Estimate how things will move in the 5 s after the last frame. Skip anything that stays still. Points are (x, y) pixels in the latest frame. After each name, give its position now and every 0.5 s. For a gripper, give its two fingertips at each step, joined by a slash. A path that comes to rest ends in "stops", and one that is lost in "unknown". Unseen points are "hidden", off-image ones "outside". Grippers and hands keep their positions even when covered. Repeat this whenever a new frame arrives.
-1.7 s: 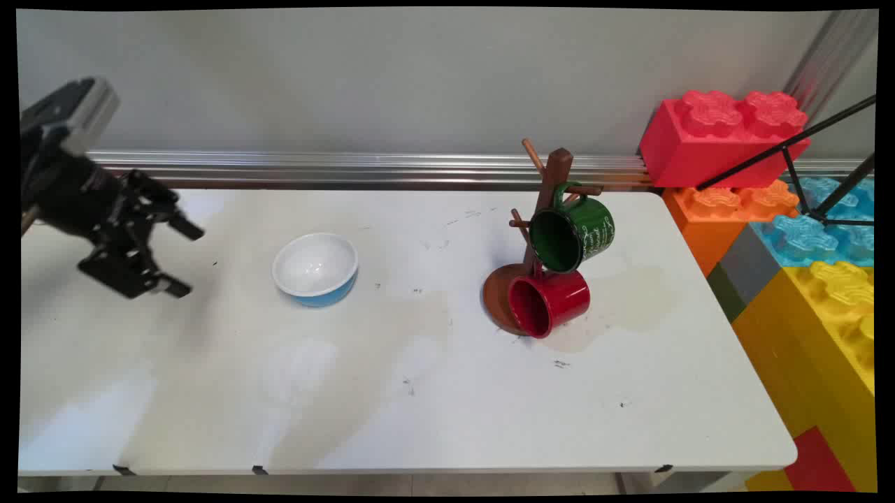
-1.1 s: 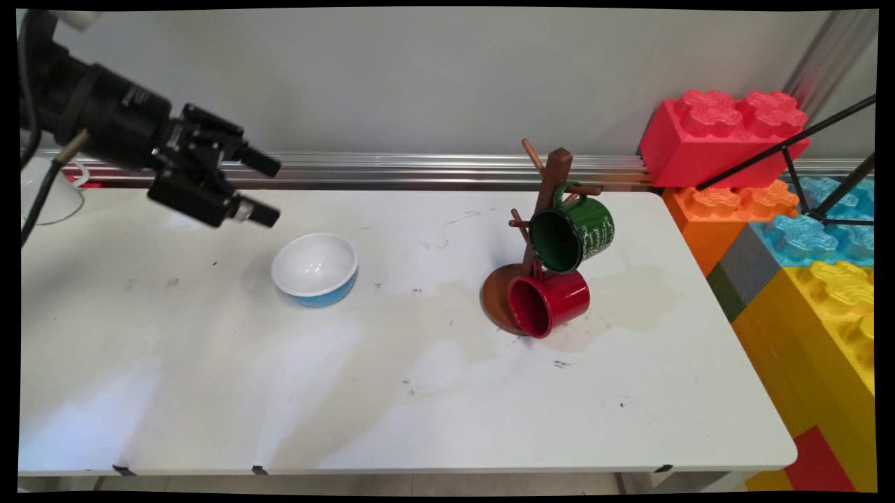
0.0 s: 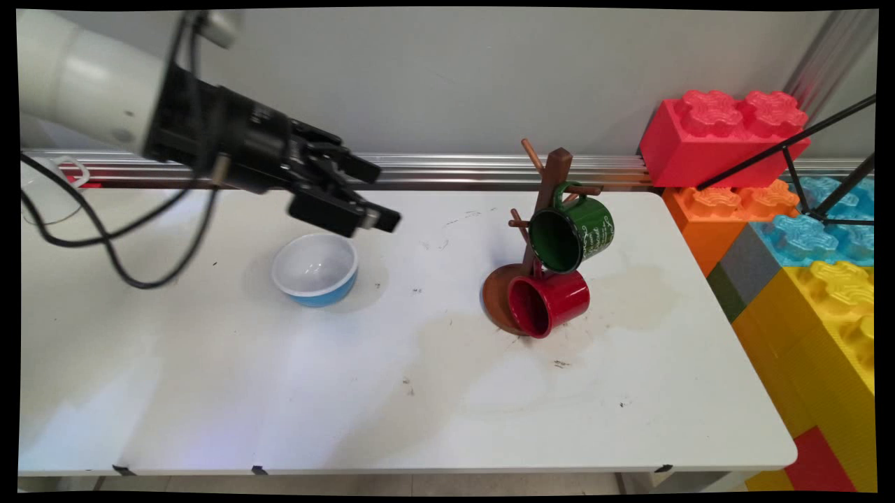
black two-finger gripper: (399, 222)/(379, 175) (466, 236)/(444, 197) (534, 251)/(510, 220) (590, 255)/(567, 219) (615, 250)/(590, 213) (629, 248)/(600, 212) (640, 247)/(609, 211) (645, 245)/(612, 210) (647, 241)/(614, 209) (623, 239)/(605, 216) (612, 239)/(601, 218)

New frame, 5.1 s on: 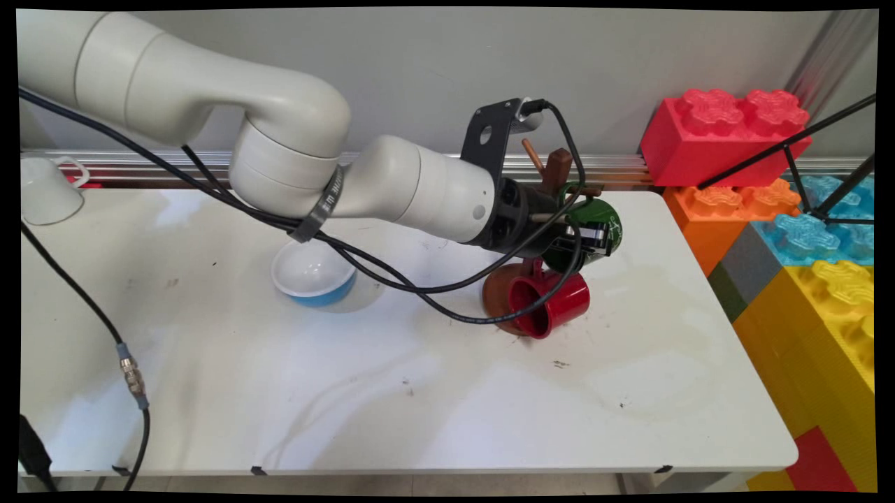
green mug with white lettering: (582, 232) (589, 233) (597, 233) (622, 252) (642, 276) (597, 310) (526, 296) (468, 294) (403, 300) (372, 310) (342, 319)
black two-finger gripper: (611, 239)/(600, 218) (620, 239)/(608, 219) (629, 239)/(617, 219) (659, 256)/(640, 238) (677, 289)/(659, 268) (624, 335)/(613, 310) (536, 329)/(541, 301) (461, 325)/(486, 294) (385, 330)/(416, 296) (353, 338)/(383, 304) (322, 347)/(350, 312)

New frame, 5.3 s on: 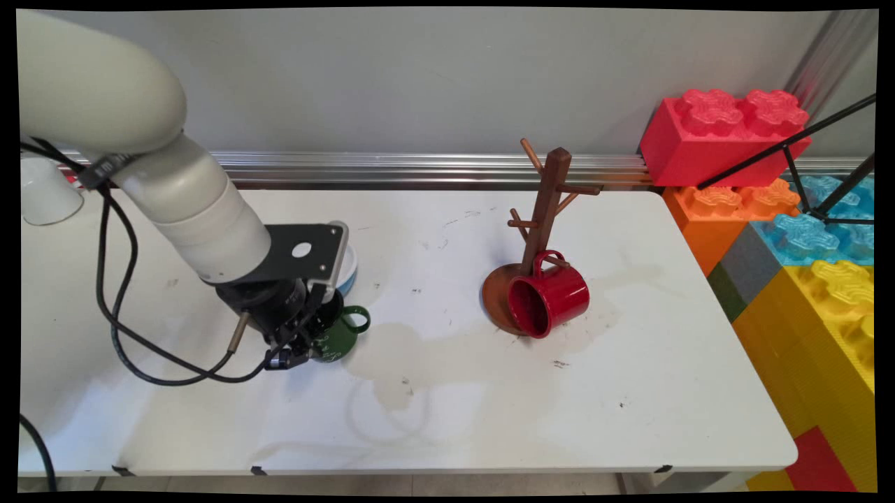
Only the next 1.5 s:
green mug with white lettering: (326, 324) (322, 336) (333, 345) (342, 352)
black two-finger gripper: (305, 352)/(333, 316) (304, 363)/(332, 326) (316, 370)/(343, 335) (319, 377)/(350, 335)

